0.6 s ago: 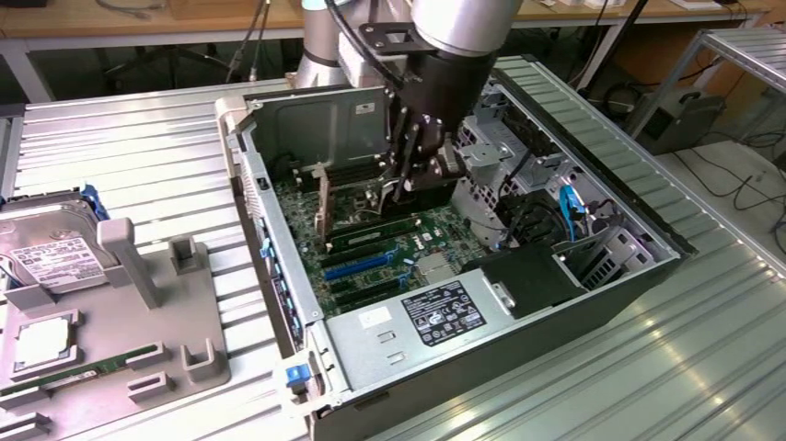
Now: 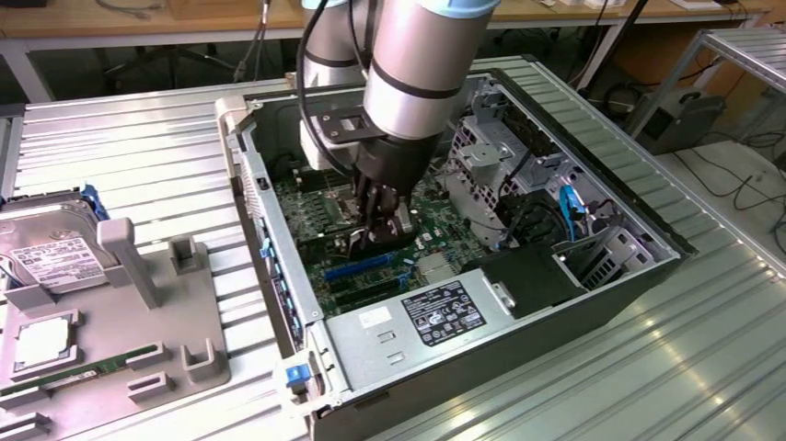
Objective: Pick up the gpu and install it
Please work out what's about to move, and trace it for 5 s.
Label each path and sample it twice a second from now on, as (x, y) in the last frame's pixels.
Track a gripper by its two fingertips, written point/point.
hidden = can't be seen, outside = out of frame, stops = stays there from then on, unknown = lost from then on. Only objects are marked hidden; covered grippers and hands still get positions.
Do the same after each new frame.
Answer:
gripper: (368, 227)/(373, 238) (362, 239)/(367, 250) (362, 240)/(366, 251) (362, 241)/(366, 251) (361, 242)/(366, 252) stops

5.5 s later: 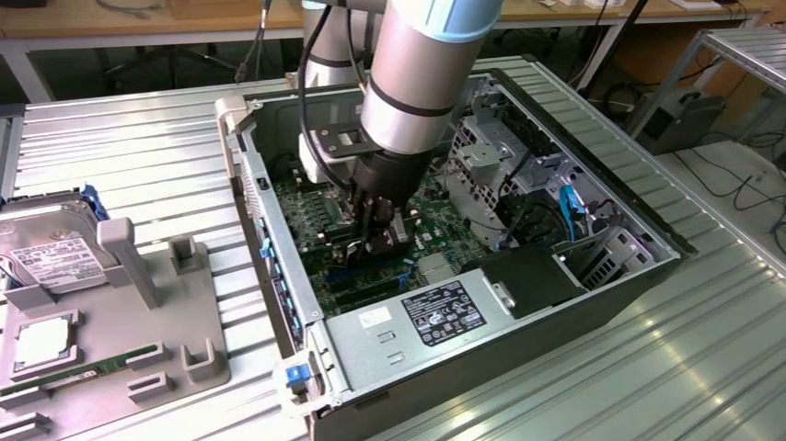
gripper: (360, 235)/(367, 251) (362, 229)/(369, 245) (360, 227)/(367, 243) (359, 232)/(360, 234) (357, 234)/(357, 234) (356, 236)/(356, 237) (356, 239)/(356, 239) (353, 239)/(353, 240) stops

